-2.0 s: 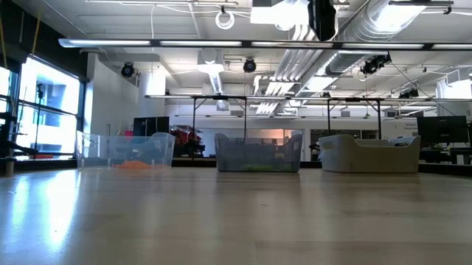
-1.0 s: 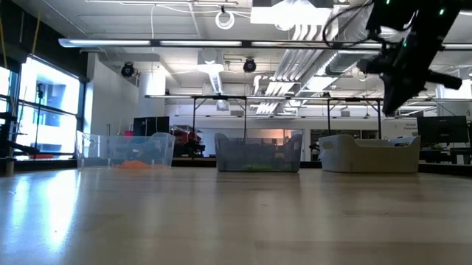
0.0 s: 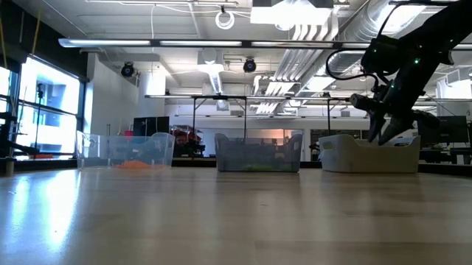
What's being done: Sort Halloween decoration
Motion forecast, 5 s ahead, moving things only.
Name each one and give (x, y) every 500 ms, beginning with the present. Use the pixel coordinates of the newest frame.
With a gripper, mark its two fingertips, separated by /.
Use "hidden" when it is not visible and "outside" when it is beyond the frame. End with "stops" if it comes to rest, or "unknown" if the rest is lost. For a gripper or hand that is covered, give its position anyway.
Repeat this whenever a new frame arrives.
robot's left gripper: outside outside (73, 39)/(71, 42) outside outside outside outside outside outside (89, 52)/(89, 52) (115, 61)/(115, 61)
robot's right gripper: (370, 141)/(378, 143) (365, 137)/(376, 141) (326, 78)/(330, 84) (302, 18)/(304, 30) outside/(269, 7) outside/(259, 5) outside/(260, 9) outside/(261, 12) outside/(261, 14) stops

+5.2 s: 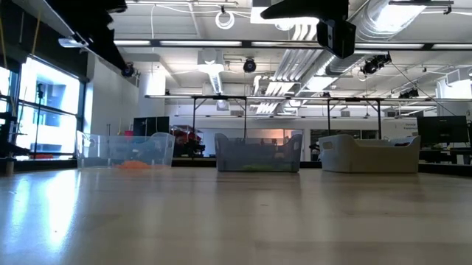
robot's left gripper: (126, 69)/(126, 69) (133, 111)/(133, 111) (140, 126)/(140, 126) (135, 132)/(140, 132) (130, 101)/(131, 97) (60, 68)/(49, 55) outside outside outside outside outside

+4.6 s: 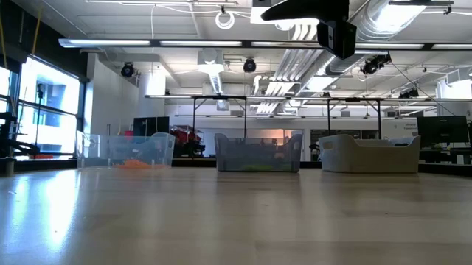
robot's left gripper: outside outside outside (229, 100)/(229, 101) (246, 110)/(246, 110) (251, 128)/(251, 128) (249, 128)/(251, 128) (251, 124)/(255, 123) (229, 112)/(229, 112) (145, 110)/(142, 111) outside

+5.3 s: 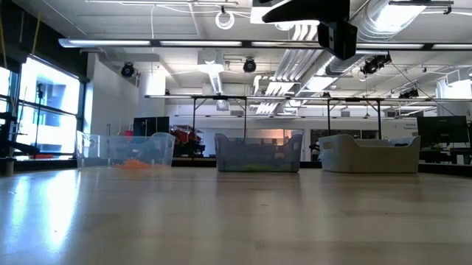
small green decoration: hidden hidden hidden hidden hidden hidden hidden (226, 102) (247, 113) (244, 138) (248, 166)
robot's left gripper: outside outside outside outside outside outside (163, 86)/(163, 86) (239, 96)/(239, 96) (248, 108)/(248, 108) (243, 116)/(243, 116) (244, 114)/(245, 114)

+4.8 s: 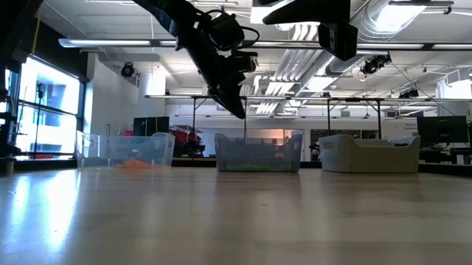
robot's left gripper: (241, 116)/(243, 117) (242, 94)/(244, 94) (160, 60)/(160, 59) (92, 55)/(86, 52) (64, 68)/(55, 64) (65, 64)/(56, 61) (93, 48)/(88, 45) (122, 62)/(121, 59) (123, 67)/(123, 63) stops
robot's right gripper: (262, 6)/(265, 21) (262, 6)/(265, 21) (263, 8)/(266, 23) (264, 10)/(267, 25) (264, 11)/(267, 26) (264, 11)/(267, 26) (264, 11)/(268, 26) (264, 11)/(268, 26) (264, 12)/(268, 27) (265, 12)/(268, 27) outside

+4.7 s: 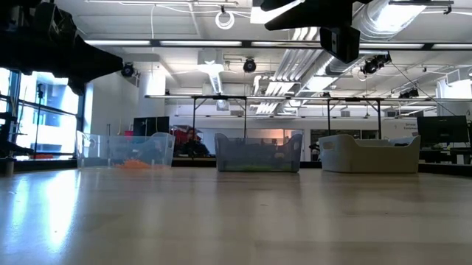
robot's right gripper: (265, 12)/(268, 27) outside outside/(258, 4) (310, 0)/(309, 13) (352, 17)/(350, 29) (367, 19)/(363, 31) (375, 26)/(371, 37) (381, 30)/(377, 41) (386, 40)/(383, 51) (390, 37)/(387, 48) (391, 36)/(387, 48)

